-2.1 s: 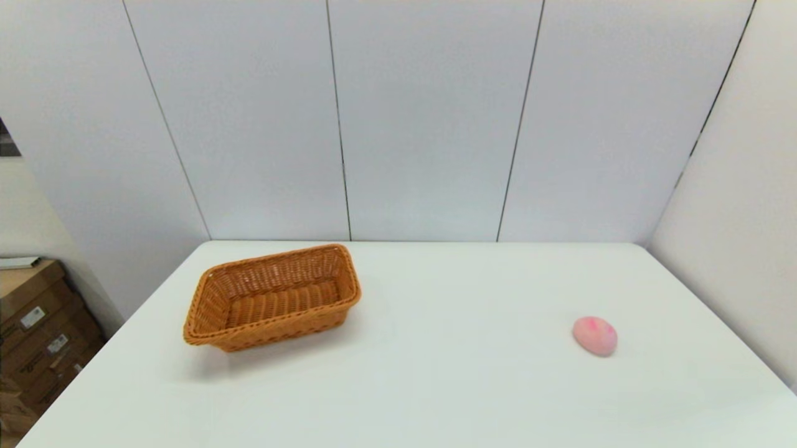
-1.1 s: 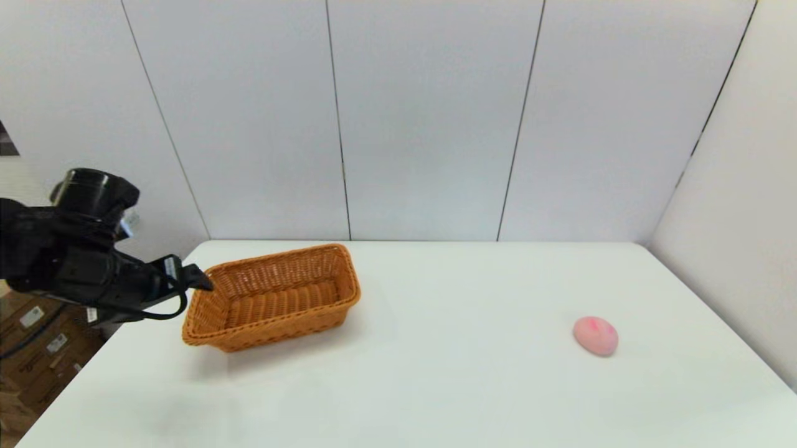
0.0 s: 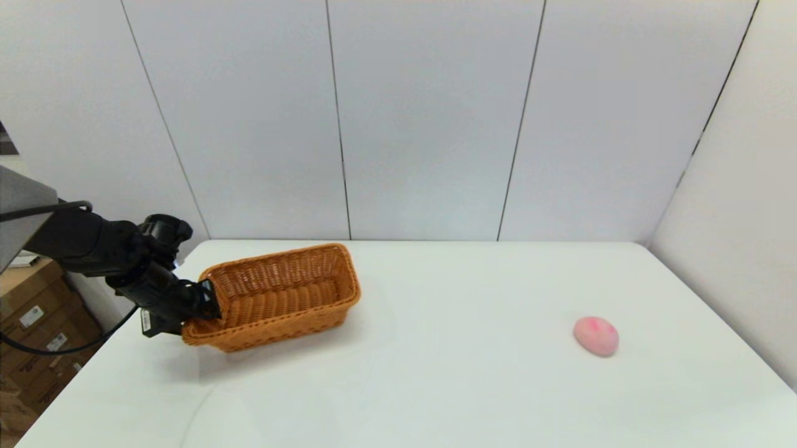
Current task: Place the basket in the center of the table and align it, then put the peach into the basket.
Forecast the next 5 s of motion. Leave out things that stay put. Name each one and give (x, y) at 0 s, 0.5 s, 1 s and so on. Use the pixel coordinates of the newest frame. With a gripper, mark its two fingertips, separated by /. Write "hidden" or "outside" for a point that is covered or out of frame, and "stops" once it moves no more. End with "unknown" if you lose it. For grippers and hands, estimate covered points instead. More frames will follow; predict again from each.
brown wicker basket: (273, 297) (280, 284) (314, 269) (398, 297) (433, 328) (437, 337) stops
left gripper: (189, 332)/(218, 320) (205, 315)/(224, 310) (237, 301)/(255, 296) (313, 313)/(327, 308) (344, 334)/(364, 329) (296, 330)/(312, 325) (211, 312)/(214, 306) outside outside outside outside

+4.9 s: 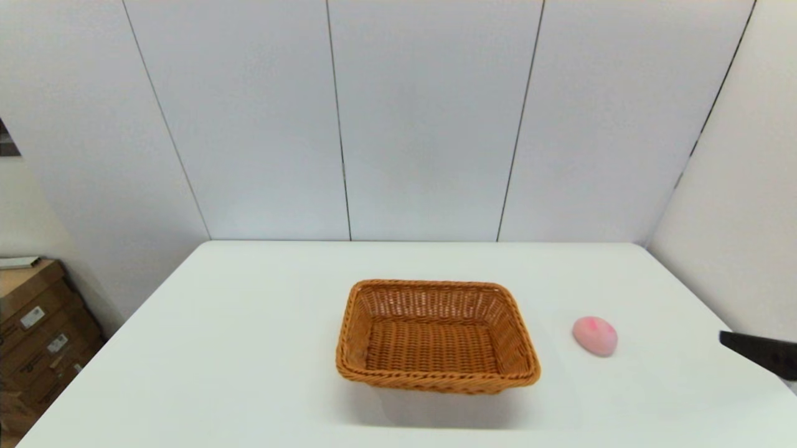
pink peach: (595, 336) (595, 335) (594, 334) (597, 331) (589, 315) (548, 307) (513, 324) (477, 341) (466, 347) stops
right gripper: (720, 340)/(721, 332) (667, 335)/(679, 332) (614, 329)/(636, 331) (583, 323)/(611, 328) (576, 305)/(604, 312) (536, 297)/(565, 302) (496, 307)/(531, 313) (456, 318)/(497, 324) (502, 289)/(548, 297) (590, 243)/(635, 252) (651, 247)/(656, 249)

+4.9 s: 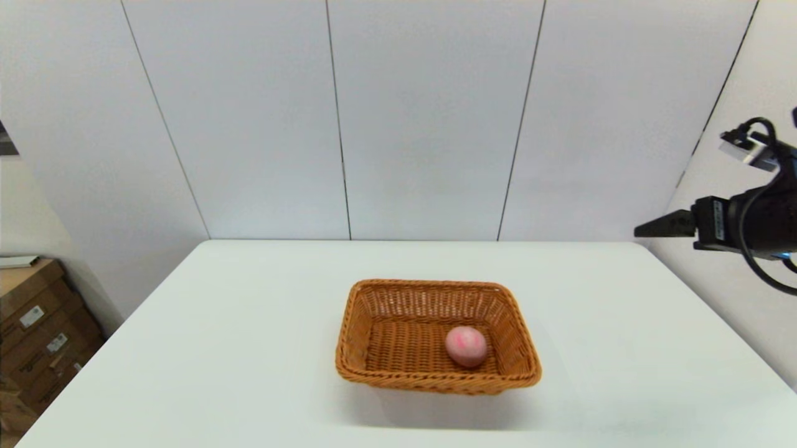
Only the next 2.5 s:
right gripper: (634, 231)/(640, 234) (760, 352)/(763, 345) outside outside outside outside

